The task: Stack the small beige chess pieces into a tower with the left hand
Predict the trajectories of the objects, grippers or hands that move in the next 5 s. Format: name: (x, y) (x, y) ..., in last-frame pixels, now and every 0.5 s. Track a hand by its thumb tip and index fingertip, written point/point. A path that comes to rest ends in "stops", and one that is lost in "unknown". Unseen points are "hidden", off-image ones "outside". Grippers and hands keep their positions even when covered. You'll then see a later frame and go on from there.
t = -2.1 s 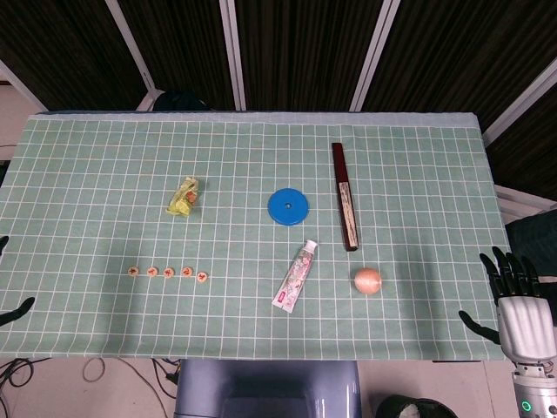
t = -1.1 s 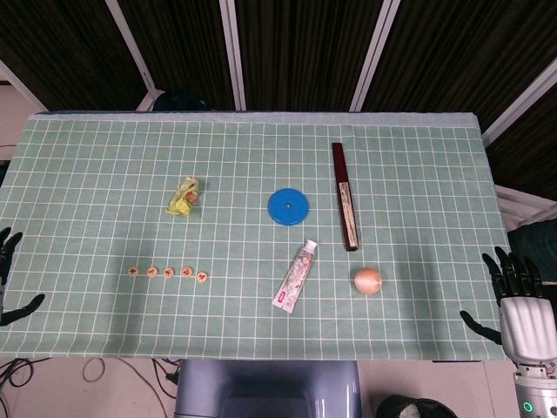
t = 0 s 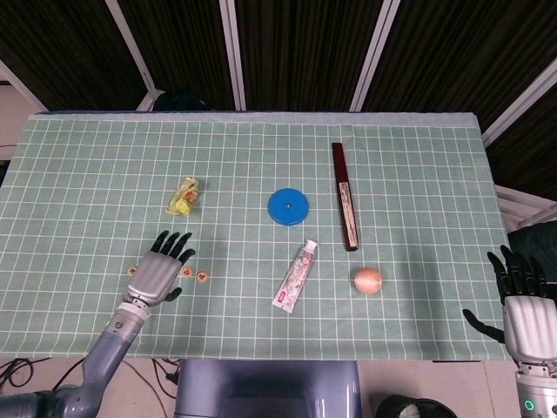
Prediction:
beige chess piece: (202, 277) (202, 277) (202, 278) (201, 279) (199, 279) (191, 272) (179, 268) (173, 270) (169, 272) stops
left robot hand: (181, 290)/(194, 252) (195, 286)/(205, 257) (198, 287)/(209, 262) (198, 286)/(208, 263) (197, 285)/(206, 263) (189, 279)/(197, 256) (177, 275)/(184, 252) (171, 277)/(179, 255) stops

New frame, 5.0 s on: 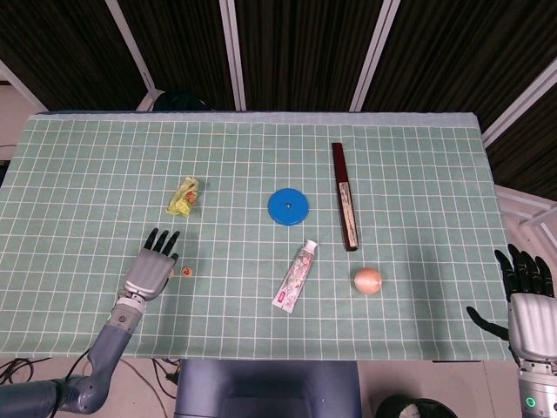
left robot hand: (167, 279)/(176, 257) (167, 279)/(176, 257) (166, 279)/(176, 258) (167, 279)/(177, 258) (172, 279)/(182, 254) (180, 280)/(191, 254) (184, 280)/(197, 255) (183, 279)/(196, 256) (182, 276)/(194, 254) (168, 273)/(178, 251) (165, 277)/(176, 255)

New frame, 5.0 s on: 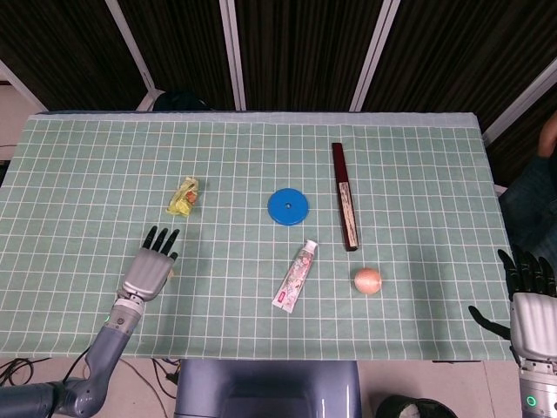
left robot hand: (165, 277)/(176, 255) (165, 277)/(176, 255) (165, 277)/(177, 256) (162, 277)/(172, 253) (156, 276)/(164, 251) (151, 280)/(159, 254) (152, 280)/(160, 255) (152, 279)/(161, 256) (152, 279)/(161, 257) (151, 277)/(159, 254) (156, 272)/(165, 249)

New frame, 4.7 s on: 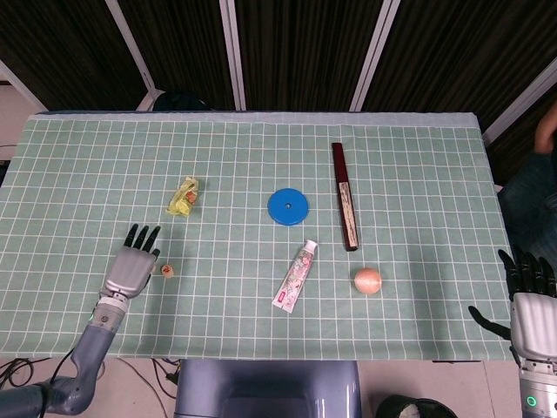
beige chess piece: (151, 268) (162, 263) (163, 265) stops
left robot hand: (150, 275)/(158, 252) (160, 270)/(169, 247) (161, 272)/(170, 251) (162, 275)/(172, 254) (163, 276)/(174, 254) (160, 276)/(171, 252) (148, 276)/(155, 250) (135, 279)/(141, 254) (134, 280)/(139, 257) stops

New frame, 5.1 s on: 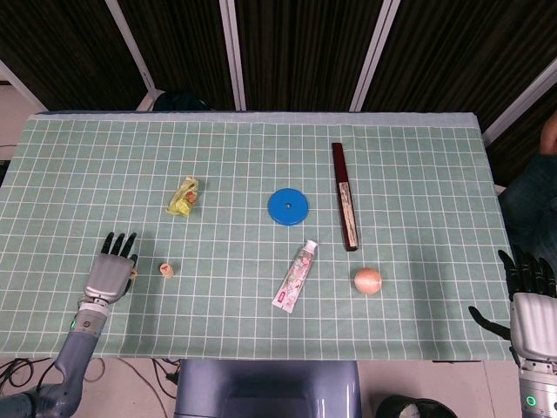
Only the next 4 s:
beige chess piece: (131, 273) (132, 274) (134, 272) (143, 265) (159, 264) (162, 265) stops
left robot hand: (130, 280)/(136, 257) (131, 280)/(138, 258) (132, 278)/(138, 255) (141, 272)/(147, 249) (158, 272)/(165, 249) (160, 273)/(168, 251) stops

